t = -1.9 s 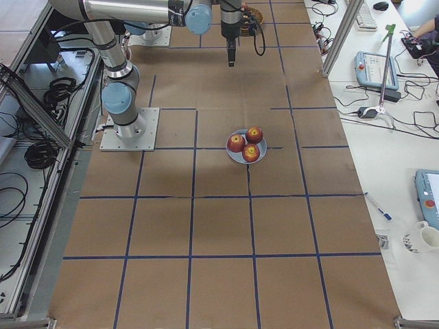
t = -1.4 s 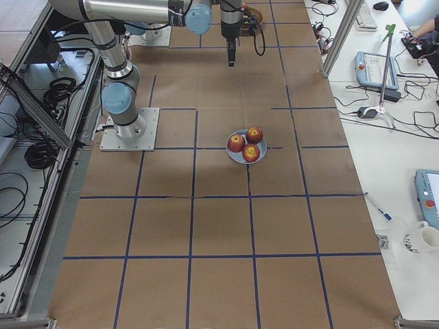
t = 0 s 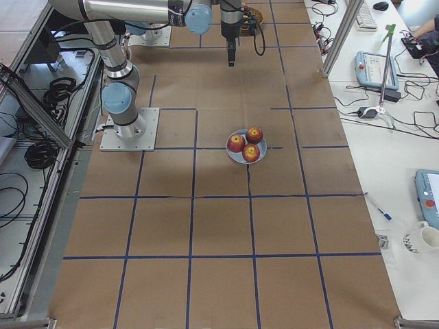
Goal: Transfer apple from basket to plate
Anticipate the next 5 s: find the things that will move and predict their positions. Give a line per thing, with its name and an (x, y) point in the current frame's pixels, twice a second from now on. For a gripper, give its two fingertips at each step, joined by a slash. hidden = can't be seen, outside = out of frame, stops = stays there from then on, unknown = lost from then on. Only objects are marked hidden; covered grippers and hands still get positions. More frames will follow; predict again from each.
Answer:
red-yellow apple: (244, 16) (244, 16) (244, 16) (244, 16) (244, 16) (244, 16) (244, 15) (247, 12) (252, 15) (256, 21) (251, 42)
robot's left gripper: outside outside/(226, 3) (240, 6)/(234, 14) (245, 10)/(238, 17) (248, 14)/(240, 22) (249, 16)/(242, 23) (250, 19)/(242, 26) (250, 22)/(244, 27) (252, 17)/(248, 22) (248, 32)/(245, 38) (245, 57)/(243, 64)

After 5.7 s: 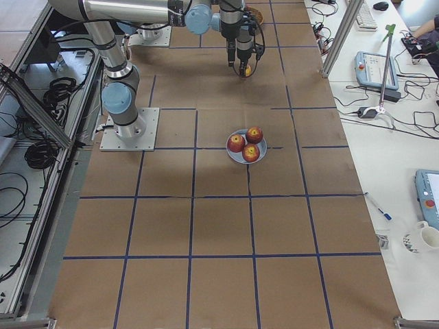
robot's left gripper: (246, 71)/(244, 78) (246, 71)/(244, 78) (245, 70)/(243, 78) (246, 59)/(243, 70) (240, 19)/(238, 30) outside/(227, 1) outside stops
robot's right gripper: (231, 53)/(231, 66) (231, 53)/(231, 66) (231, 53)/(231, 66) (231, 53)/(231, 66) (231, 53)/(231, 66) (232, 53)/(233, 67) (240, 47)/(240, 60) (248, 50)/(247, 61) (247, 58)/(247, 69) (243, 65)/(243, 76) (243, 68)/(242, 78)

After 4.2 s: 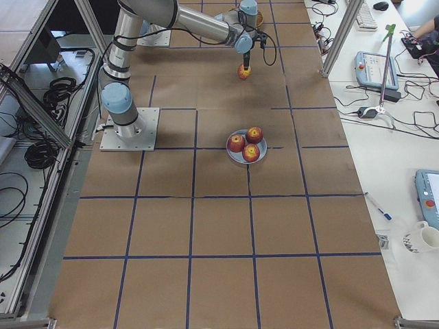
red-yellow apple: (244, 71) (246, 69) (248, 67) (250, 64) (251, 70) (251, 93) (252, 117) (251, 133) stops
robot's right gripper: (246, 60)/(246, 71) (243, 67)/(242, 77) (244, 69)/(244, 77) (249, 60)/(249, 68) (248, 67)/(249, 75) (248, 96)/(250, 105) (246, 121)/(248, 131) (248, 131)/(250, 141) (248, 132)/(250, 142) (249, 125)/(253, 141) (249, 100)/(253, 116)

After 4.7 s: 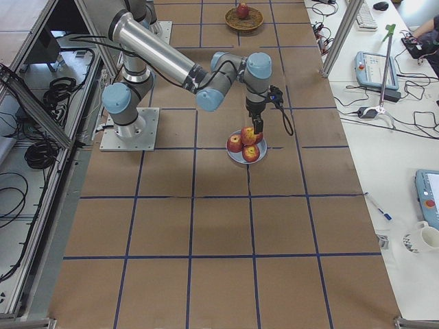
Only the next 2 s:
robot's right gripper: (251, 118)/(256, 134) (242, 84)/(245, 100) (233, 57)/(233, 72) (231, 53)/(231, 67) (231, 52)/(231, 66)

